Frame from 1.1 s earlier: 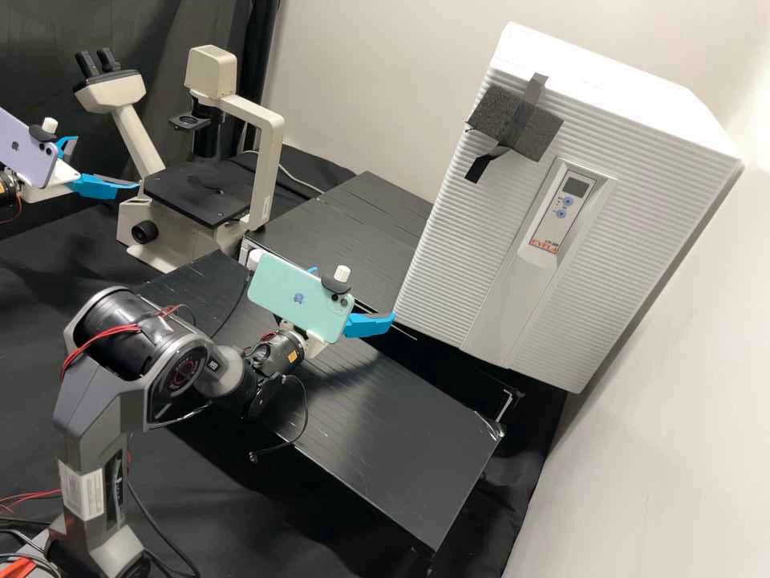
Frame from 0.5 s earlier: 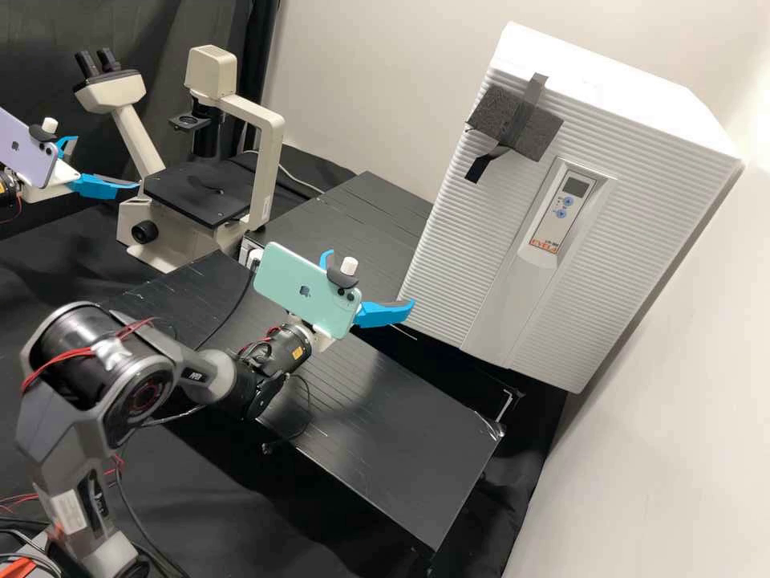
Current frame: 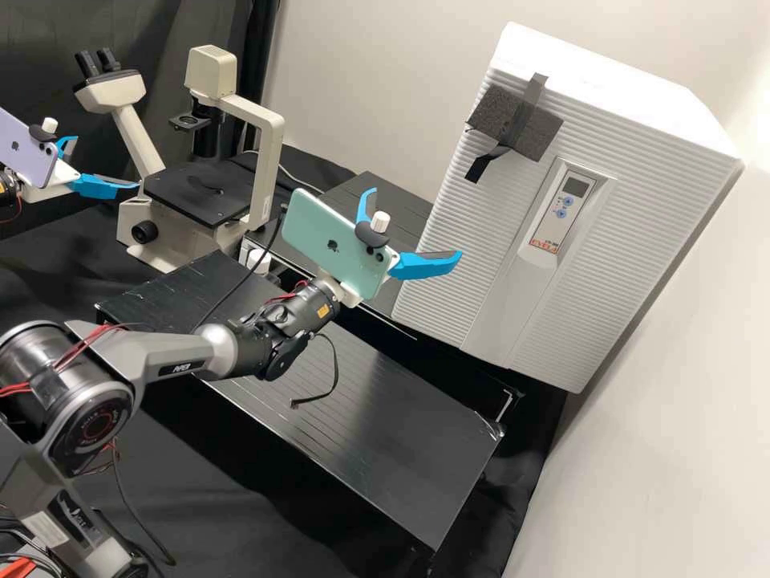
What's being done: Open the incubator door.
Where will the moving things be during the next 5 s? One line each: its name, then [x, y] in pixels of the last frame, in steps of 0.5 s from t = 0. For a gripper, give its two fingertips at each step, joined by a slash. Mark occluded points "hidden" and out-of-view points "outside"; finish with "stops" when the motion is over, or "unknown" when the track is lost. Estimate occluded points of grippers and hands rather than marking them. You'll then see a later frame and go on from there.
white ribbed incubator door: [553, 232] [553, 232] [553, 232] [553, 232] [553, 232] [553, 232] [553, 232] [553, 232] [560, 245] [571, 267] [583, 288]
robot's right gripper: [455, 260]/[367, 195] [492, 255]/[413, 187] [486, 242]/[439, 200] [486, 242]/[440, 201] [487, 243]/[440, 202] [484, 240]/[436, 201] [484, 240]/[436, 202] [484, 242]/[436, 203] [487, 253]/[436, 215] [478, 285]/[429, 235] [452, 336]/[383, 223]

